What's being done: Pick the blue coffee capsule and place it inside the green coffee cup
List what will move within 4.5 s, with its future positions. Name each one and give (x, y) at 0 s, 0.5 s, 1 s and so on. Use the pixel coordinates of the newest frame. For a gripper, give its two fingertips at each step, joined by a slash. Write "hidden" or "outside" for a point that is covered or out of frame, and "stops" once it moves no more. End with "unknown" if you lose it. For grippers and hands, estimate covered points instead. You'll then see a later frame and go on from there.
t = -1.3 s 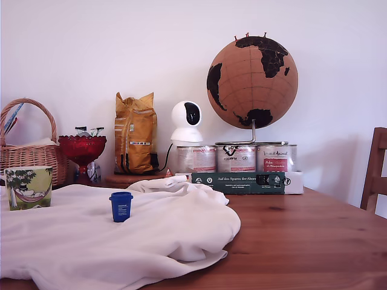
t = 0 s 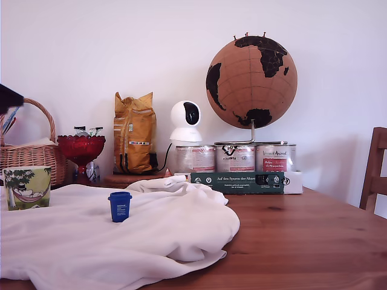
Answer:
blue coffee capsule: (120, 207) (120, 207) (120, 207) (120, 207) (123, 191) (104, 164) (56, 135) (33, 130) hidden hidden
gripper: (11, 109)/(25, 101) (60, 134)/(85, 128) (102, 175)/(123, 171) (118, 195)/(138, 194) (125, 190)/(136, 190) (114, 134)/(124, 133) (55, 117)/(67, 117) (23, 122)/(34, 121) (21, 125)/(40, 124) (24, 106)/(29, 105)

